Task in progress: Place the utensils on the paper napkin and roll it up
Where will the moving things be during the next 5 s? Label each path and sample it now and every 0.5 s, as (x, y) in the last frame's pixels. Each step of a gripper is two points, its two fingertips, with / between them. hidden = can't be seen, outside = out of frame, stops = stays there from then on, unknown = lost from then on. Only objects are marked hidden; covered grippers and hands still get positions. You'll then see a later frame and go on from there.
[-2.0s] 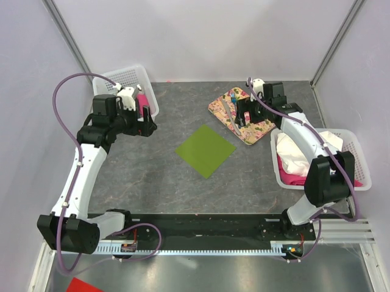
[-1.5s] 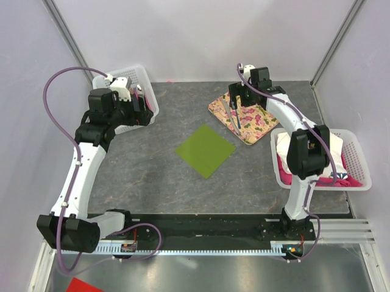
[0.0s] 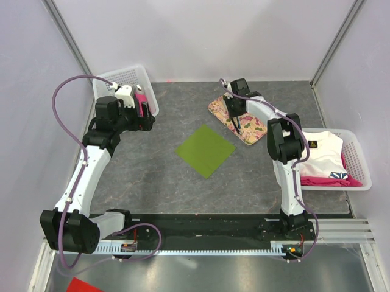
silver knife: (231, 117) (231, 117) (230, 117) (221, 120) (212, 127) (212, 127) (212, 127) (212, 127) (212, 127) (210, 125) (204, 130)
robot's right gripper: (229, 117)/(231, 117) (227, 119)/(229, 119) (231, 118)/(231, 118) (228, 110)/(228, 110) (224, 123)/(230, 123) (209, 126)/(213, 125) (211, 127)/(214, 127) (211, 127)/(214, 126) (212, 127)/(214, 126) (212, 120)/(213, 120) (203, 128)/(204, 128)

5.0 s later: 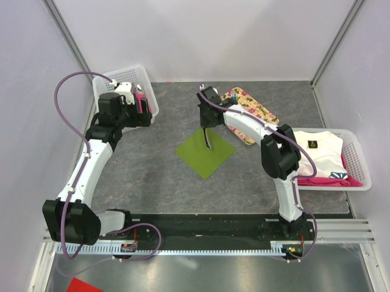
silver knife: (205, 129) (203, 140) (206, 141) (207, 141) (208, 141) (207, 139) stops
robot's left gripper: (130, 114)/(151, 115) (131, 114)/(151, 115) (131, 115)/(151, 115) (131, 116)/(151, 116) (131, 116)/(151, 116) (131, 117)/(151, 118) (132, 118)/(152, 118) (132, 118)/(152, 118) (143, 113)/(161, 116) (148, 114)/(164, 117) (147, 115)/(164, 118)
robot's right gripper: (203, 126)/(205, 126) (203, 137)/(204, 137) (206, 139)/(207, 139) (207, 139)/(208, 139) (208, 140)/(209, 140) (207, 136)/(208, 136) (207, 137)/(208, 137) (200, 135)/(209, 135) (208, 109)/(219, 107) (229, 104)/(237, 104) (231, 108)/(238, 108)

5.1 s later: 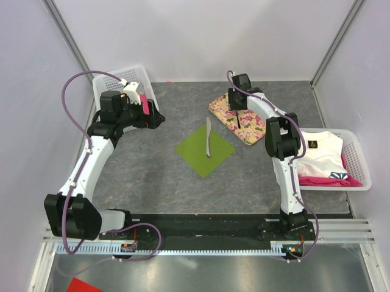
blue fork: (236, 111) (236, 111) (225, 116) (207, 126) (204, 135) (205, 138) stops
robot's left gripper: (147, 116)/(164, 118) (146, 117)/(163, 119) (144, 117)/(162, 119) (141, 116)/(160, 118) (140, 115)/(158, 117) (140, 116)/(159, 118) (140, 116)/(158, 118) (143, 116)/(161, 122) (187, 152)/(191, 170) (202, 180)/(201, 186) (205, 171)/(204, 177)
robot's right gripper: (231, 109)/(238, 109) (234, 107)/(237, 107) (237, 109)/(237, 109) (209, 119)/(209, 119) (205, 132)/(205, 132) (206, 132)/(206, 132) (205, 133)/(206, 133) (200, 131)/(204, 131) (210, 119)/(221, 119) (215, 132)/(225, 132) (215, 132)/(226, 132)

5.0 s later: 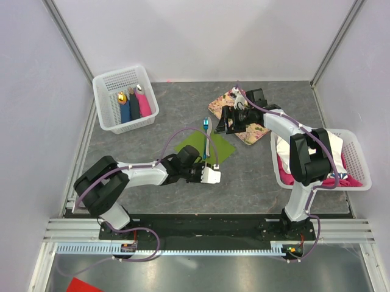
silver knife: (208, 137) (208, 142) (207, 146) stops
blue fork: (205, 139) (205, 144) stops
robot's left gripper: (204, 172)/(204, 178) (204, 177)/(204, 177) (205, 183)/(205, 183) (208, 170)/(208, 170) (208, 165)/(208, 165) (208, 159)/(208, 159) (207, 158)/(207, 158) (207, 158)/(207, 158) (207, 158)/(207, 158) (204, 148)/(205, 153) (201, 152)/(203, 154)
robot's right gripper: (215, 132)/(226, 132) (217, 131)/(228, 132) (217, 132)/(228, 134) (220, 144)/(227, 146) (222, 153)/(224, 155) (222, 154)/(223, 155) (221, 158)/(221, 158) (215, 162)/(215, 162) (216, 164)/(216, 164) stops

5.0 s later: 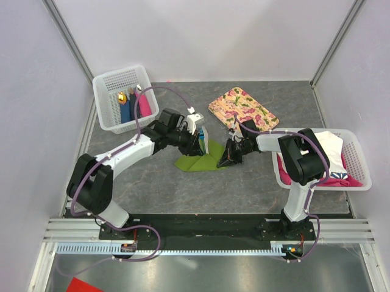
robot's left gripper: (201, 152)/(203, 154) (204, 165)/(204, 165) (199, 166)/(199, 166) (199, 164)/(199, 164) (198, 164)/(198, 164) (198, 164)/(198, 164) (198, 164)/(198, 164) (198, 164)/(198, 164) (198, 164)/(198, 164) (200, 163)/(201, 163) (198, 166)/(198, 166)
robot's right gripper: (218, 166)/(218, 166) (218, 166)/(218, 166) (218, 165)/(218, 165) (214, 166)/(214, 166) (212, 167)/(212, 167) (217, 166)/(217, 166) (227, 166)/(227, 166) (216, 165)/(216, 165) stops

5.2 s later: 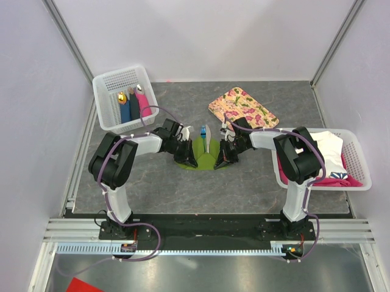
robot's left gripper: (196, 166)/(197, 166) (194, 167)/(196, 167) (197, 166)/(199, 167) (196, 170)/(198, 170) (190, 172)/(191, 172) (193, 162)/(195, 162) (208, 158)/(209, 158) stops
robot's right gripper: (215, 168)/(215, 168) (215, 167)/(215, 167) (215, 167)/(215, 167) (215, 167)/(215, 167) (215, 167)/(215, 167) (215, 167)/(215, 167) (215, 167)/(215, 167) (215, 167)/(215, 167) (215, 167)/(215, 167) (215, 165)/(215, 165) (212, 160)/(212, 160)

